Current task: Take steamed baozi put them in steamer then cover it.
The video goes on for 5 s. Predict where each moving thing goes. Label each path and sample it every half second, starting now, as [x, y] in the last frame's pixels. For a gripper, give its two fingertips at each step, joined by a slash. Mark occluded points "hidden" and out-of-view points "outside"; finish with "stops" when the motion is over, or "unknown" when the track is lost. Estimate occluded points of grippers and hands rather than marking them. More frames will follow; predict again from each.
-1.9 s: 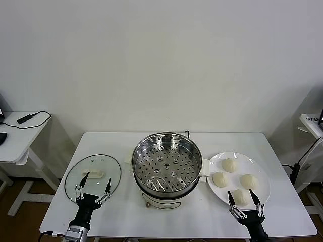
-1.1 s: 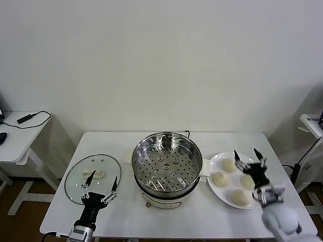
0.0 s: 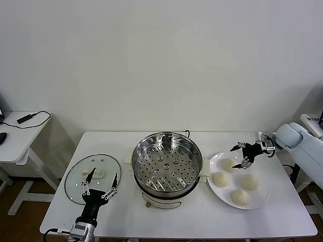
white baozi: [230, 165] [230, 165] [229, 165] [225, 151] [210, 146] [187, 146] [169, 147] [168, 148] stops
robot's left gripper: [94, 167]/[116, 172] [92, 168]/[114, 172] [92, 168]/[114, 173] [92, 167]/[115, 171] [91, 165]/[114, 170] [90, 164]/[113, 168] [88, 163]/[111, 167] [85, 162]/[109, 166] [87, 161]/[111, 165] [88, 160]/[112, 164] [85, 161]/[109, 164]
robot's right gripper: [234, 152]/[237, 169] [231, 155]/[236, 171] [228, 157]/[233, 170] [223, 145]/[230, 157] [191, 124]/[204, 134] [168, 139]/[183, 144] [161, 148]/[176, 151] [160, 147]/[178, 151] [191, 134]/[208, 148] [224, 153]/[234, 171] [226, 164]/[232, 181]

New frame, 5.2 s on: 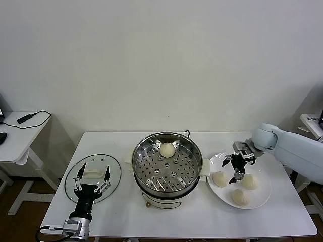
white baozi: [220, 179] [220, 179] [221, 178] [202, 166] [184, 154] [165, 153] [153, 161] [149, 166] stops
robot's right gripper: [224, 166]/[230, 183] [220, 171]/[226, 187] [223, 169]/[228, 182] [217, 141]/[225, 154] [184, 135]/[193, 148] [161, 147]/[168, 160] [151, 155]/[157, 168] [147, 156]/[155, 173] [154, 147]/[163, 165] [213, 142]/[225, 161] [242, 170]/[255, 189]

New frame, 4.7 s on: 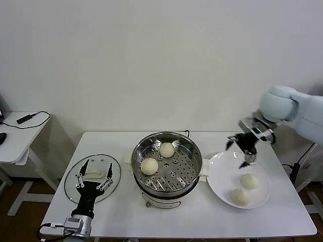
white baozi: [241, 197] [241, 197] [241, 197] [240, 197] [228, 189] [208, 177] [189, 165] [179, 165] [176, 174] [174, 180] [174, 180]
robot's right gripper: [231, 152]/[244, 171] [242, 177]/[255, 196] [238, 184]/[249, 202] [237, 187]/[247, 204] [236, 186]/[244, 200] [214, 150]/[225, 162] [181, 151]/[197, 158] [165, 169]/[181, 169] [165, 179]/[181, 176] [165, 181]/[185, 175] [171, 155]/[192, 158]

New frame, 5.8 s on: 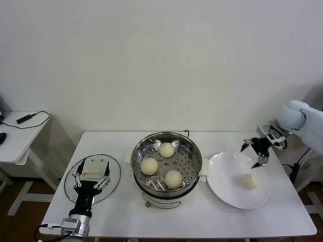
white baozi: [249, 181] [249, 181] [249, 181] [249, 181] [245, 164] [210, 148] [191, 151] [187, 157] [187, 159] stops
robot's right gripper: [244, 151]/[254, 169] [249, 166]/[257, 183] [248, 172]/[255, 189] [248, 174]/[254, 187] [242, 157]/[248, 169] [205, 138]/[212, 150] [187, 146]/[195, 158] [185, 150]/[192, 162] [185, 151]/[193, 165] [181, 151]/[192, 167] [169, 129]/[174, 149]

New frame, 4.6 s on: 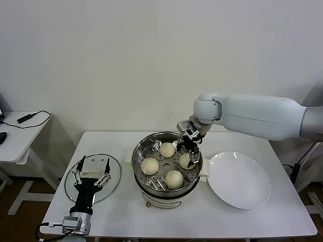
robot's left gripper: [84, 155]/[108, 157] [87, 152]/[111, 156] [91, 150]/[112, 159] [90, 157]/[102, 169] [94, 164]/[99, 176] [91, 163]/[96, 175] [90, 159]/[95, 171] [91, 156]/[95, 168] [92, 160]/[94, 166] [93, 163]/[94, 165] [89, 158]/[90, 160]
robot's right gripper: [180, 150]/[190, 166] [168, 117]/[170, 138] [207, 83]/[190, 99] [247, 114]/[226, 119] [249, 140]/[229, 142] [249, 148]/[229, 149] [251, 150]/[230, 152] [252, 151]/[231, 152] [252, 151]/[231, 152] [251, 150]/[230, 152] [249, 150]/[228, 151]

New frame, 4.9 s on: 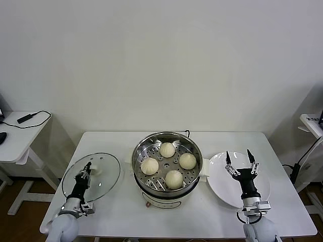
glass lid with white handle: [91, 178] [87, 163] [104, 149] [135, 148] [158, 154] [167, 158] [168, 160] stops
robot's left gripper: [91, 160]/[92, 162] [84, 145]/[85, 147] [93, 125]/[95, 127] [130, 125]/[131, 127] [156, 133]/[156, 135] [167, 135]/[167, 137] [169, 136]/[169, 139] [169, 138]/[169, 140] [168, 140]/[169, 142] [169, 140]/[169, 142] [168, 138]/[168, 145]

